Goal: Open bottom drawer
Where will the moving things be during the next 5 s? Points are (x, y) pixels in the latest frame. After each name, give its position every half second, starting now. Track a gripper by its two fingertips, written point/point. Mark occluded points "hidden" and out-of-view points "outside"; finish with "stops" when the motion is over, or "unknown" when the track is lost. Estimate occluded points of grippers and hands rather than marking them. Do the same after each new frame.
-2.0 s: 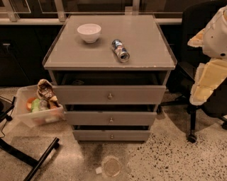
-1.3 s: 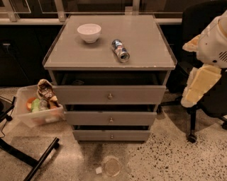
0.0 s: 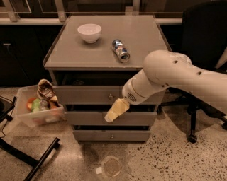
white robot gripper with yellow fingers: (123, 89)/(107, 120) (123, 95)/(108, 125) (127, 113)/(114, 141) (128, 122)/(114, 148) (128, 130)/(113, 155) (128, 135)/(112, 159) (124, 134)/(108, 157) (121, 132)/(108, 156) (120, 131)/(109, 155) (120, 129)/(111, 154) (120, 129)/(111, 154)

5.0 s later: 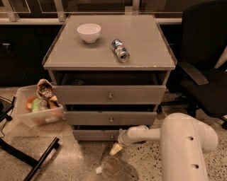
gray drawer with round knob: (111, 133) (111, 133) (111, 133) (111, 133) (111, 133) (111, 133) (111, 134) (111, 136) (111, 138) stops
white robot gripper with yellow fingers: (120, 129)/(111, 154) (118, 127)/(110, 153) (117, 126)/(111, 150) (117, 126)/(112, 149) (118, 127)/(114, 150) (120, 128)/(116, 151) (122, 129)/(117, 150) (120, 135)/(119, 145) (119, 137)/(119, 145) (119, 138)/(119, 146) (118, 138)/(118, 149)

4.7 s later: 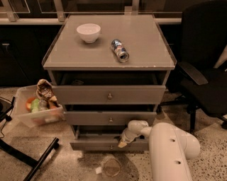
gray drawer with round knob: (111, 139) (111, 139) (111, 139) (111, 140) (111, 142) (111, 144) (111, 146) (111, 148) (111, 148) (111, 149) (111, 151)
white robot gripper with yellow fingers: (118, 138)/(119, 146) (118, 138)/(118, 151) (118, 138)/(117, 155) (118, 141)/(116, 159) (117, 144)/(116, 162) (116, 147)/(115, 164) (115, 151)/(115, 164) (114, 154)/(115, 163) (114, 156)/(115, 164) (114, 157)/(115, 171) (113, 159)/(119, 180)

